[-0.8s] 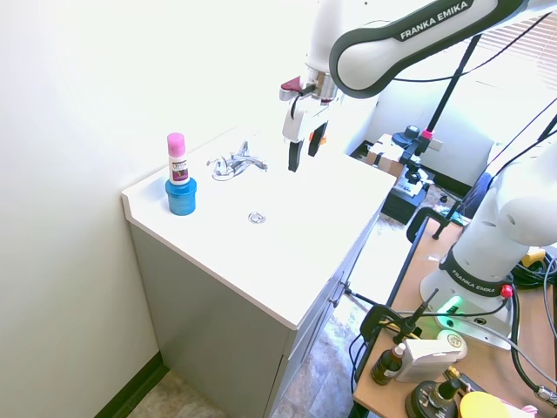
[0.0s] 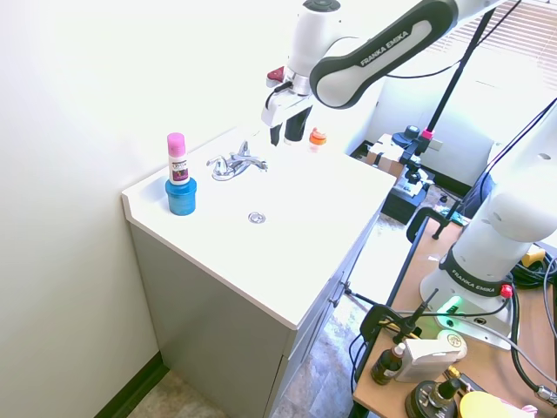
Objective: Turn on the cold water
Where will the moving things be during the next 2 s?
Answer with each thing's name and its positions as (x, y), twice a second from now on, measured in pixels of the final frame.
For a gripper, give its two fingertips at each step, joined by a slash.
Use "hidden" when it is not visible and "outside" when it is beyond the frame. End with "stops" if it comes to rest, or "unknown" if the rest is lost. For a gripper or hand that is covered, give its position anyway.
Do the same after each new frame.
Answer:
robot gripper: (275, 145)/(297, 131) (254, 134)/(276, 120) (249, 131)/(271, 117) (255, 139)/(276, 126) (259, 146)/(280, 133)

